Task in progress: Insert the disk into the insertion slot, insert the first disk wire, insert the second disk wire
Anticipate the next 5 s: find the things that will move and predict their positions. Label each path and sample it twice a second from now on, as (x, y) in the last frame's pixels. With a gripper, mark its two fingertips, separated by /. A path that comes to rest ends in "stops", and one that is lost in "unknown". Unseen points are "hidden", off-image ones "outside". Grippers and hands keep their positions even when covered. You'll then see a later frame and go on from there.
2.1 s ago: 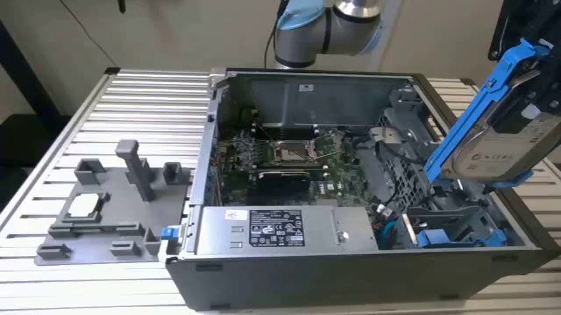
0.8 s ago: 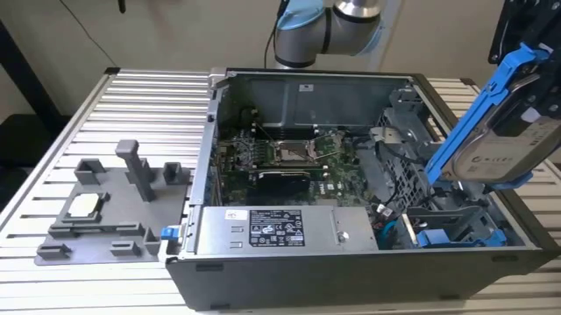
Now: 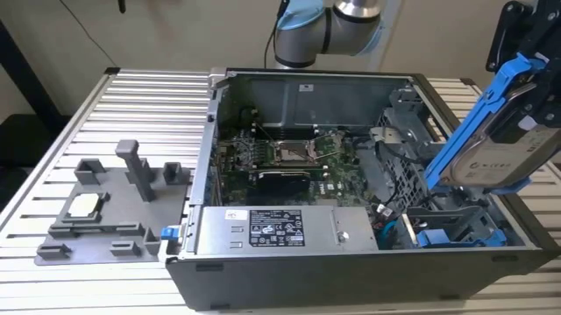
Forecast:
hard disk in blue caddy: (514, 131) (512, 136) (510, 141) (508, 145) (506, 150) (504, 154) (501, 158) (499, 162) (496, 166) (493, 170) (489, 174)
gripper: (487, 127)/(500, 143) (485, 132)/(498, 148) (483, 137)/(496, 153) (481, 141)/(493, 158) (478, 146)/(490, 162) (475, 150)/(487, 166) (474, 154)/(486, 170) (472, 157)/(484, 174) (471, 161)/(482, 178) (468, 166)/(480, 182) (465, 170)/(476, 186)

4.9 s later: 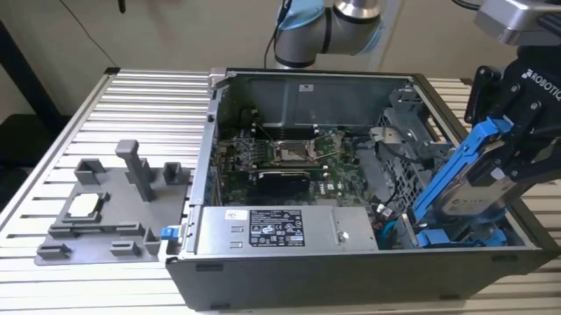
hard disk in blue caddy: (490, 173) (486, 177) (483, 181) (479, 184) (476, 187) (472, 190) (468, 193) (464, 197) (461, 201) (460, 202) (455, 212)
gripper: (466, 169)/(477, 185) (463, 173)/(474, 189) (461, 176)/(471, 192) (458, 179)/(469, 195) (455, 182)/(465, 198) (450, 184)/(459, 199) (445, 186)/(454, 201) (441, 190)/(450, 205) (438, 194)/(447, 209) stops

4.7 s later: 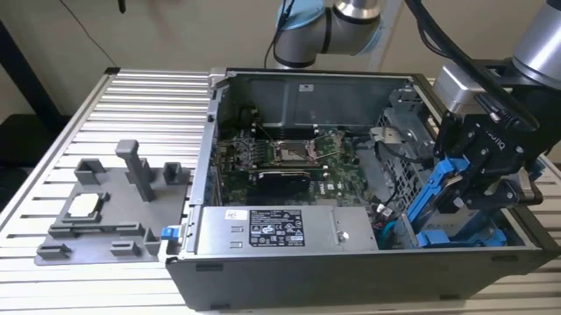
hard disk in blue caddy: (460, 202) (452, 218) (447, 227) stops
gripper: (436, 195)/(445, 210) (435, 192)/(446, 212) (434, 190)/(448, 214) (434, 190)/(448, 214) (435, 189)/(449, 213) (439, 184)/(453, 209) (439, 184)/(454, 209) (446, 184)/(461, 209) (455, 184)/(471, 208) (460, 184)/(477, 208) (463, 182)/(480, 206)

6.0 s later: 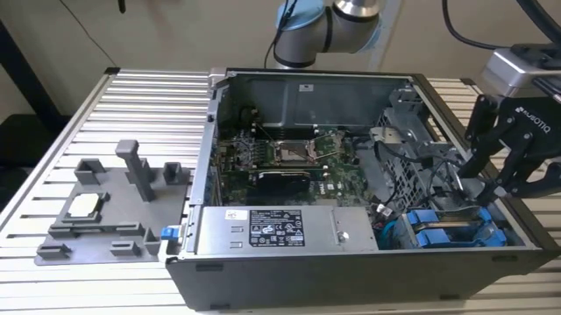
gripper: (466, 177)/(483, 199) (468, 175)/(485, 197) (470, 174)/(488, 196) (471, 174)/(490, 197) (473, 175)/(493, 197) (478, 175)/(498, 197) (481, 176)/(503, 198) (484, 176)/(506, 198) (485, 177)/(509, 198) stops

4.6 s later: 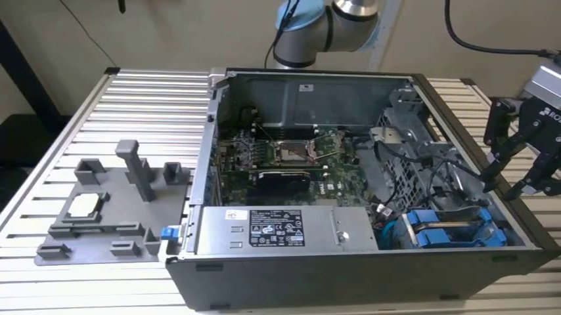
gripper: (486, 178)/(508, 198) (487, 180)/(505, 196) (487, 180)/(505, 197) (490, 183)/(502, 194) (490, 184)/(501, 193) (493, 186)/(498, 191) (493, 186)/(498, 191) (490, 186)/(495, 191) (485, 187)/(491, 192) stops

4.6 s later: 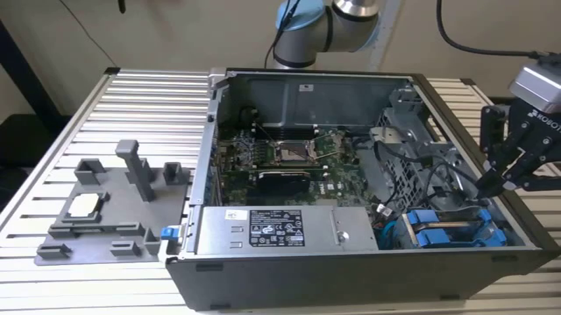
gripper: (483, 188)/(489, 193) (483, 188)/(488, 194) (482, 188)/(487, 194) (481, 188)/(486, 194) (482, 190)/(486, 196) (483, 194)/(488, 200) (478, 196)/(483, 201) (475, 197)/(479, 202) stops

